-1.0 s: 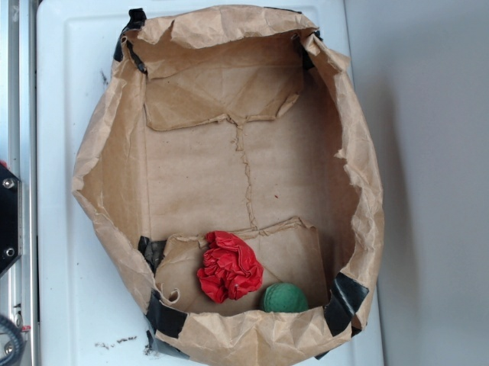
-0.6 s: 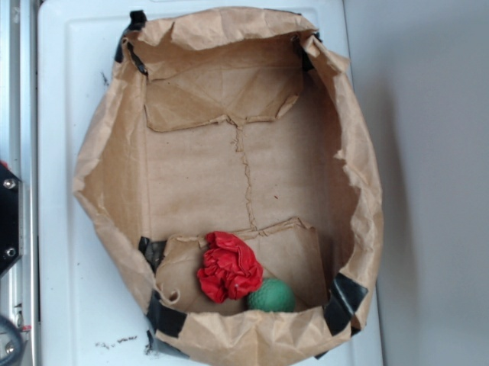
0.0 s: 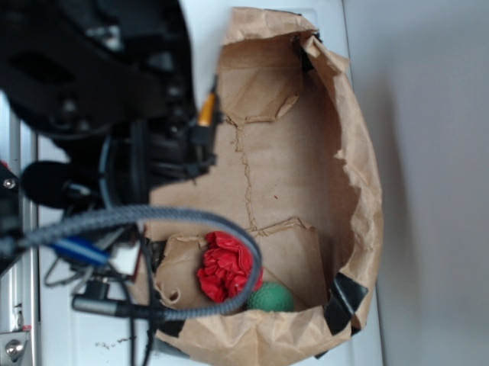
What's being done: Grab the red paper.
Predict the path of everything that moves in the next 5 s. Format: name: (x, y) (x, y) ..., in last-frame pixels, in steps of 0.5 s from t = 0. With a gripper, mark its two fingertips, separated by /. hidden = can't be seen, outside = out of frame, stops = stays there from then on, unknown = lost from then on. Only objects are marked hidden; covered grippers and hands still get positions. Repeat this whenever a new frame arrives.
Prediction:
crumpled red paper: (229, 267) (229, 267) (229, 267) (230, 267) (233, 267) (234, 268) (233, 268) (230, 270) (228, 273) (229, 279) (230, 283)
green ball: (270, 305) (270, 306) (270, 306) (270, 306) (270, 307) (270, 308) (270, 308) (270, 309) (265, 310) (263, 316) (262, 319)
black robot gripper: (183, 175)/(183, 114) (257, 201)/(257, 149) (264, 248)/(271, 198) (256, 252)/(279, 208) (248, 255)/(279, 217) (253, 259)/(282, 221) (252, 259)/(281, 221) (223, 278)/(257, 240) (206, 278)/(244, 240) (211, 283)/(242, 250) (214, 286)/(241, 255)

